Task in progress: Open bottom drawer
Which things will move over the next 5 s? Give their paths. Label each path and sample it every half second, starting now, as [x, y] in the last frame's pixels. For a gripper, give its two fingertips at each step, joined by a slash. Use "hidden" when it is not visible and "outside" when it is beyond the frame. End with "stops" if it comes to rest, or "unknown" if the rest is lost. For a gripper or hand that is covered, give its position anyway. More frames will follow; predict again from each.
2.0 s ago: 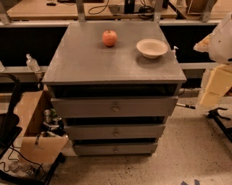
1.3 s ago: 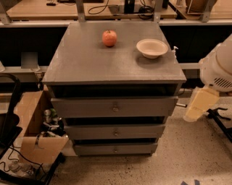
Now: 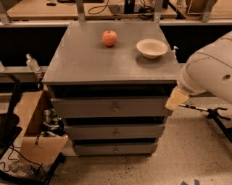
robot gripper with yellow fingers: [181, 66]/[169, 108] [191, 77]/[173, 123] [195, 108]/[186, 156] [183, 117]/[180, 162] [179, 121]/[178, 164] [176, 127]/[175, 169] [173, 135]/[172, 174] [165, 142]/[165, 179] [161, 144]/[162, 180] [153, 143]/[154, 177] [147, 143]/[148, 174]

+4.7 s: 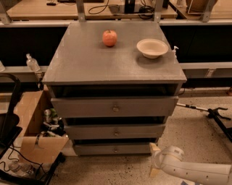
robot gripper with yellow fingers: [150, 143]/[151, 176] [145, 143]/[146, 173] [140, 142]/[141, 169] [136, 142]/[138, 165] [136, 143]/[137, 160] [135, 143]/[137, 154] [135, 143]/[136, 152] [135, 143]/[136, 154] [135, 143]/[136, 156] [136, 141]/[139, 166] [135, 140]/[138, 168]

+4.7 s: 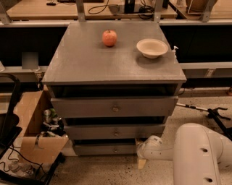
robot gripper with yellow fingers: [136, 139]/[140, 168] [134, 140]/[137, 168] [133, 141]/[135, 163] [133, 144]/[134, 158] [134, 147]/[136, 155] stops

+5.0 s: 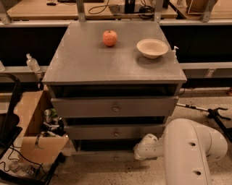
robot gripper with yellow fingers: [134, 148]/[136, 156] [134, 148]/[136, 159] [134, 145]/[137, 165] [135, 143]/[139, 170] [134, 149]/[137, 167] [134, 151]/[137, 163] [135, 154]/[137, 162] [135, 156]/[138, 164] [136, 158]/[137, 166] [136, 159]/[137, 167] [135, 160]/[137, 168]

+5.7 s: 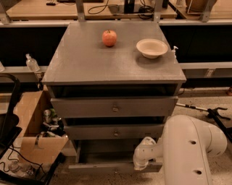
robot gripper with yellow fingers: [135, 162]/[137, 169] [135, 162]/[137, 170] [135, 163]/[137, 171] [135, 163]/[137, 171] [135, 163]/[137, 171] [135, 163]/[137, 171] [135, 163]/[137, 171] [135, 163]/[137, 171] [135, 163]/[137, 171] [133, 157]/[138, 181] [133, 153]/[140, 184]

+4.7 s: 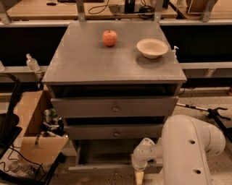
robot gripper with yellow fingers: [132, 155]/[139, 184] [133, 153]/[140, 184] [133, 157]/[138, 180] [134, 163]/[137, 176] [135, 166]/[137, 177] [135, 168]/[137, 177] stops

